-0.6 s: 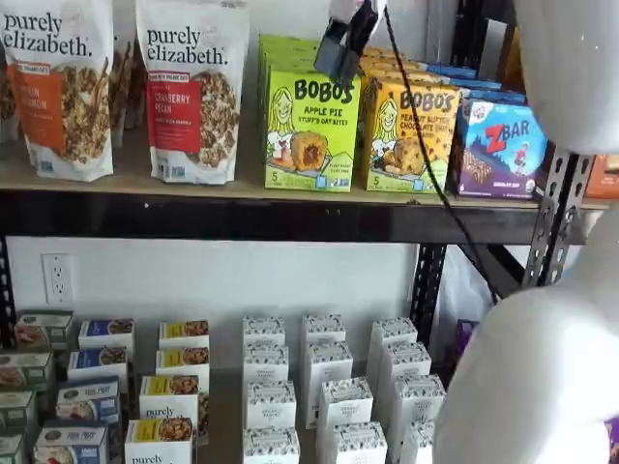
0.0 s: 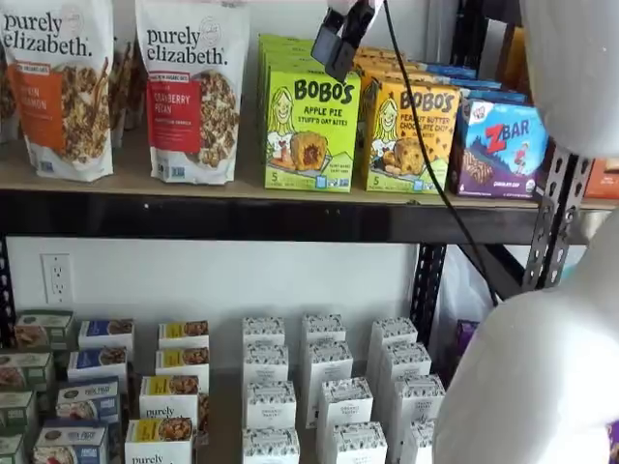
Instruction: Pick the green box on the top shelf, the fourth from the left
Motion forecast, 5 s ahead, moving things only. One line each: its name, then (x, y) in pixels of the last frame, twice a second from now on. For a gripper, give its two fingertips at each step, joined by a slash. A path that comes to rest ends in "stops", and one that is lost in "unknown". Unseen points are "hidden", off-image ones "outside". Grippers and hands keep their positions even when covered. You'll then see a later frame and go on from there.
robot gripper: (337, 78)/(317, 59) (338, 82)/(320, 60) (339, 85)/(323, 60) (340, 88)/(326, 61) (339, 90)/(325, 64) (338, 99)/(325, 69) (337, 109)/(326, 73) (334, 117)/(325, 80) (331, 120)/(324, 89) (329, 119)/(324, 96) (328, 118)/(324, 103)

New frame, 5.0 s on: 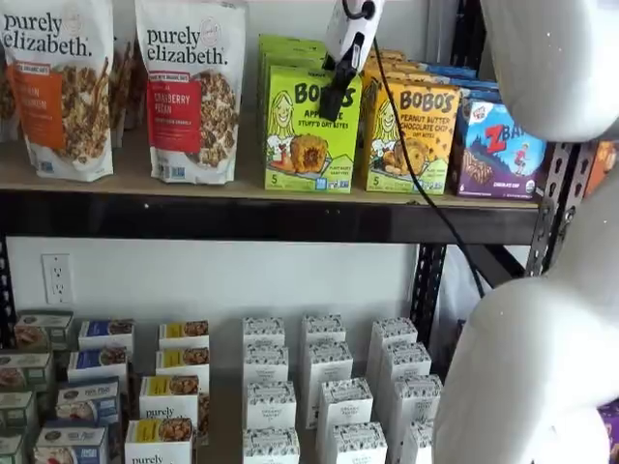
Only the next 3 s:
green Bobo's apple pie box: (311, 130) (311, 129) (311, 128) (312, 128) (314, 128) (320, 127) (329, 132)
robot gripper: (328, 118)/(324, 103) (326, 117)/(323, 105) (325, 116)/(323, 106) (325, 115)/(323, 106) (328, 114)/(326, 106) (334, 111)/(332, 103) (345, 117)/(342, 108)

